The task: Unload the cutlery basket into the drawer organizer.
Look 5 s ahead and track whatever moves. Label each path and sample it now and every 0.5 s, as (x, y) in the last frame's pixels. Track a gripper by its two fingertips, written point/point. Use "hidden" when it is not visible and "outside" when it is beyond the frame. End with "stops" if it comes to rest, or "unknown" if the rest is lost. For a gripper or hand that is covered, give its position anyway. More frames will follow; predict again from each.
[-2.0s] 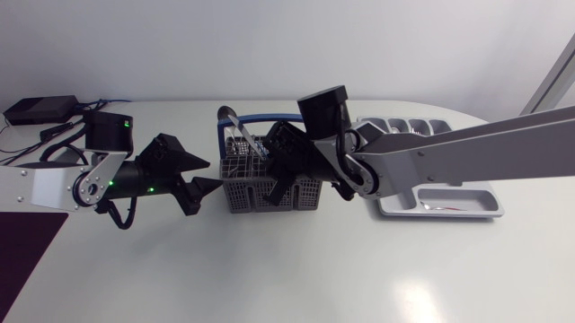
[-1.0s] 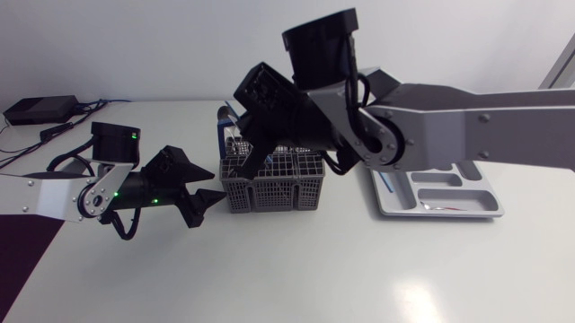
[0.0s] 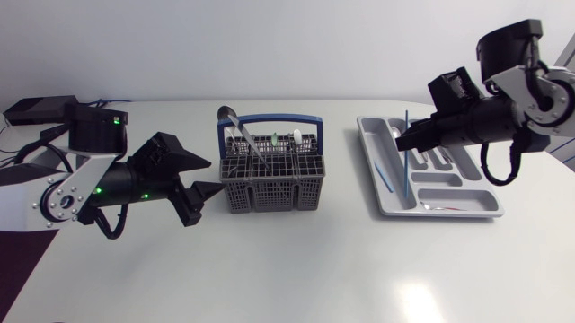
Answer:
blue straw: (406, 153) (385, 162) (383, 169) stops
robot's left gripper: (212, 170)/(228, 197) (208, 163)/(226, 190) (207, 157)/(227, 185) (219, 163)/(240, 190) (228, 175)/(238, 189) (234, 174)/(241, 181) (230, 162)/(236, 168) (236, 154)/(244, 165) (230, 157)/(247, 179) (228, 164)/(244, 184) (227, 170)/(237, 183)
robot's right gripper: (400, 141)/(402, 140) (383, 144)/(385, 144) (375, 150)/(385, 149) (376, 154)/(403, 153) (379, 159)/(407, 156) (381, 166)/(408, 163) (381, 166)/(409, 163) (380, 174)/(408, 171) (376, 177)/(403, 173) stops

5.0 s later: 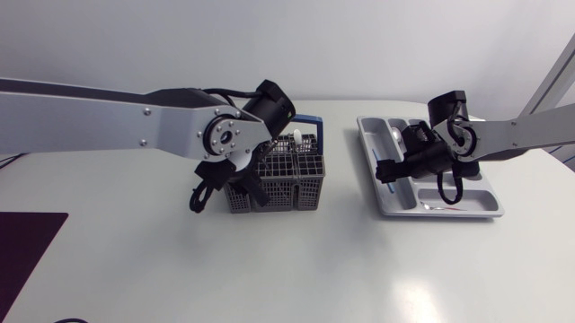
small metal spoon: hidden hidden hidden hidden hidden hidden hidden (302, 165) (317, 181) (320, 185) hidden
robot's left gripper: (227, 170)/(237, 183) (230, 174)/(233, 178) (230, 174)/(233, 177) (230, 169)/(232, 172) (225, 158)/(228, 161) (216, 134)/(219, 138) (225, 132)/(229, 135) (279, 152)/(283, 154) (304, 168)/(308, 170) (303, 175)/(306, 177) (304, 174)/(307, 177)
robot's right gripper: (375, 178)/(403, 174) (375, 179)/(403, 175) (376, 180)/(404, 176) (376, 180)/(404, 176) (376, 184)/(404, 180) (378, 181)/(406, 176) (355, 171)/(387, 151) (320, 200)/(352, 163) (306, 193)/(330, 165) (308, 182)/(318, 170) (310, 181)/(312, 179)

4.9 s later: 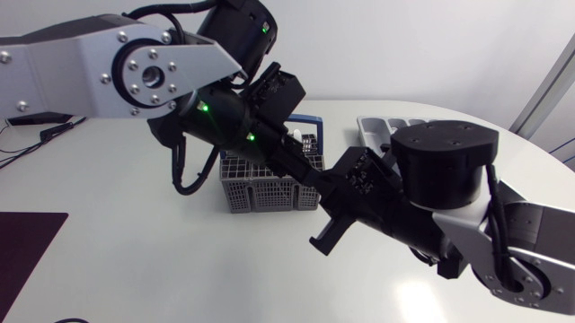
small metal spoon: hidden hidden (367, 195) (417, 198) (452, 194) (455, 196) (447, 205) stops
robot's left gripper: (303, 174)/(307, 177) (298, 170)/(314, 182) (240, 95)/(278, 107) (222, 101)/(259, 112) (229, 120)/(265, 133) (233, 133)/(268, 146) (234, 133)/(268, 147) (234, 136)/(268, 150) (222, 131)/(256, 143) (196, 135)/(224, 146) (192, 148)/(212, 167)
robot's right gripper: (310, 181)/(313, 177) (313, 187)/(313, 187) (350, 194)/(350, 194) (403, 205)/(403, 205) (444, 191)/(444, 191) (445, 201)/(445, 201) (443, 208)/(444, 191) (399, 194)/(408, 165) (308, 195)/(321, 167) (263, 177)/(279, 157) (255, 174)/(269, 159)

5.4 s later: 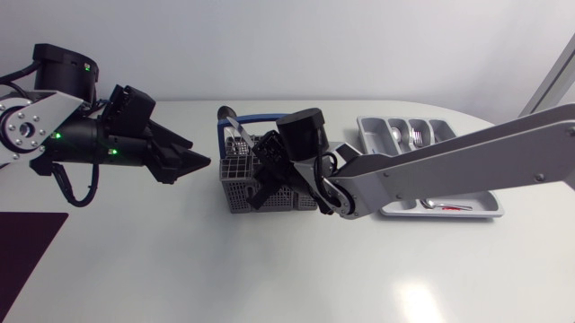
metal table knife: (253, 148) (251, 154) (252, 151) (251, 135) (253, 109) (312, 86) (400, 89) (459, 110) (476, 118) (469, 128) (456, 134)
robot's left gripper: (193, 151)/(214, 172) (202, 161)/(222, 183) (214, 173)/(232, 195) (220, 178)/(237, 199) (223, 180)/(240, 201) (225, 180)/(243, 202) (237, 181)/(256, 207) stops
robot's right gripper: (257, 167)/(263, 161) (258, 165)/(259, 164) (256, 157)/(257, 157) (252, 143)/(253, 143) (254, 125)/(255, 124) (284, 107)/(285, 107) (399, 105)/(400, 104) (456, 125)/(457, 125) (473, 124)/(474, 124) (466, 132)/(467, 132) (453, 135)/(454, 135)

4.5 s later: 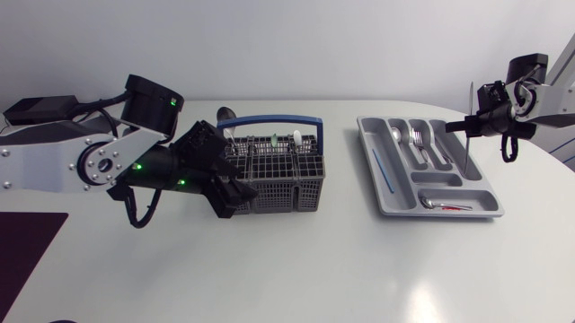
metal table knife: (469, 128) (456, 134) (442, 140) (441, 140) (442, 140) (442, 140) (441, 140) (441, 143) stops
robot's left gripper: (240, 179)/(259, 206) (239, 178)/(259, 205) (237, 175)/(258, 203) (226, 170)/(247, 199) (225, 176)/(247, 206) (226, 176)/(248, 207) (227, 177)/(249, 208) (230, 178)/(252, 210) (229, 178)/(251, 210) (215, 184)/(237, 214) (224, 201)/(230, 210)
robot's right gripper: (466, 132)/(467, 132) (453, 135)/(454, 135) (444, 139)/(452, 139) (438, 122)/(458, 120) (444, 142)/(460, 141) (445, 143)/(458, 142) (441, 152)/(448, 151) (445, 161)/(446, 161) (429, 126)/(454, 122) (353, 131)/(376, 123) (335, 133)/(338, 132)

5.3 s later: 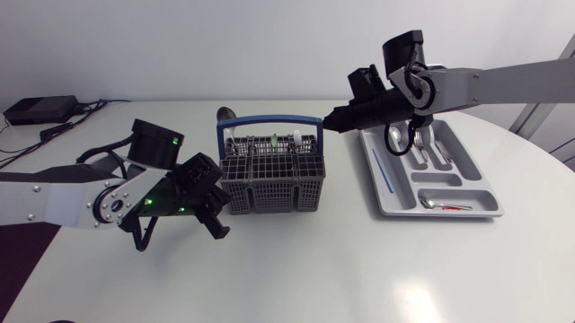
grey cutlery basket with blue handle: (271, 169) (264, 174) (260, 181) (260, 186) (264, 192) stops
white plastic spoon: (297, 146) (295, 153) hidden (289, 186) (286, 205) (288, 205) (288, 205) (288, 205) (288, 205) (288, 207) (289, 201)
robot's left gripper: (229, 204)/(232, 208) (221, 200)/(224, 203) (209, 183)/(212, 186) (206, 165)/(209, 166) (227, 153)/(230, 155) (204, 149)/(207, 151) (211, 195)/(213, 199) (216, 203)/(218, 207) stops
robot's right gripper: (321, 126)/(321, 126) (313, 144)/(313, 144) (297, 172)/(297, 172) (310, 178)/(310, 178) (301, 212)/(301, 212) (327, 165)/(327, 165) (328, 155)/(328, 155) (308, 183)/(316, 178) (289, 198)/(299, 191) (283, 202)/(290, 198) (285, 197)/(286, 197)

